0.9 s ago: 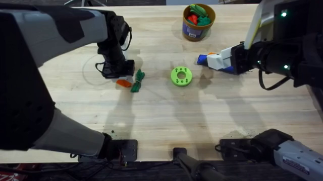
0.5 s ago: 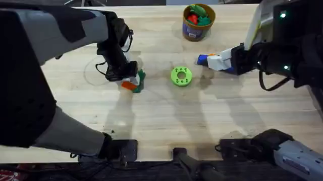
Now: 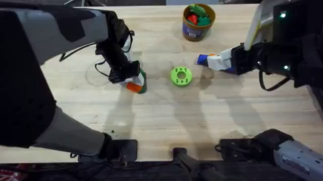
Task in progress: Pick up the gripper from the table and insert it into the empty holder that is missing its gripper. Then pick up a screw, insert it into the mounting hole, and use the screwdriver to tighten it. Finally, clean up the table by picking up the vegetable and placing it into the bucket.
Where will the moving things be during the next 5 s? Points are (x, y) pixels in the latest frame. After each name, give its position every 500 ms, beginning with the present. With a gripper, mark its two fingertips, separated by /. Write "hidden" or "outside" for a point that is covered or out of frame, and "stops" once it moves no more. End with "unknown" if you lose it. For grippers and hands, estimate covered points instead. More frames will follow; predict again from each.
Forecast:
green toy asparagus bundle: (142, 82) (141, 82) (141, 81) (141, 82) (162, 37) (183, 13) (194, 11) (192, 11) stops
left gripper: (142, 89)/(139, 92) (148, 72)/(121, 74) (151, 78)/(123, 79) (145, 82)/(135, 83) (165, 37)/(159, 36) (186, 12)/(180, 11) (197, 10)/(191, 9) (202, 12)/(185, 6) (200, 15)/(173, 5) (178, 31)/(150, 17) (168, 50)/(139, 36)
right gripper: (207, 56)/(210, 54) (208, 58)/(211, 55) (208, 58)/(211, 56) (208, 58)/(211, 56) (208, 58)/(211, 56) (208, 58)/(211, 56) (208, 58)/(211, 56) (207, 59)/(210, 57) (210, 58)/(220, 53) (222, 47)/(257, 35) (221, 47)/(256, 35)

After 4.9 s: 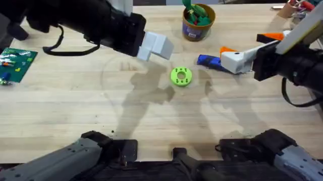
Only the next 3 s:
left gripper: (168, 50)/(139, 36) (168, 50)/(139, 36) (167, 52)/(137, 38) (163, 53)/(132, 41) (151, 53)/(119, 45) (139, 52)/(108, 46) (131, 53)/(100, 49)
right gripper: (222, 47)/(257, 35) (218, 49)/(252, 37) (219, 50)/(252, 38) (220, 51)/(253, 41) (226, 53)/(259, 45) (231, 55)/(262, 49) (234, 56)/(264, 52)

